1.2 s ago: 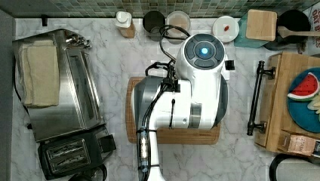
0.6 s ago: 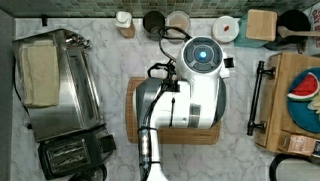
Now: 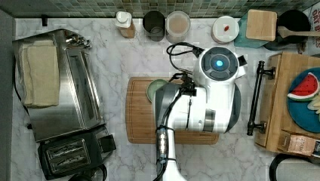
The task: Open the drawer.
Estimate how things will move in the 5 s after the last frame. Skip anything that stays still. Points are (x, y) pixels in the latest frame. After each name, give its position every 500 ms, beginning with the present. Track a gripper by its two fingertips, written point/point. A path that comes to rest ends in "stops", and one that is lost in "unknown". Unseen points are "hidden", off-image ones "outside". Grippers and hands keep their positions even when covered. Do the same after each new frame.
wooden drawer with black handle: (293, 104) (293, 104) (293, 104) (293, 104) (293, 104) (293, 104) (293, 104) (293, 104) (289, 103) (280, 102) (270, 100)
gripper: (217, 89)/(193, 80) (248, 91)/(224, 85) (268, 96)/(244, 91) (273, 93)/(249, 89) (271, 89)/(248, 86) (269, 87)/(246, 84) (268, 96)/(246, 92) (261, 102)/(241, 97) (256, 102)/(235, 97) (250, 100)/(231, 96) (237, 97)/(220, 88)

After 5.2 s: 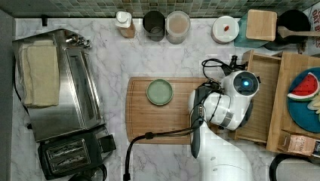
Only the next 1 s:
wooden drawer with black handle: (266, 99) (248, 96) (244, 95)
gripper: (230, 95)/(213, 86) (210, 91)/(192, 84) (208, 91)/(190, 84)

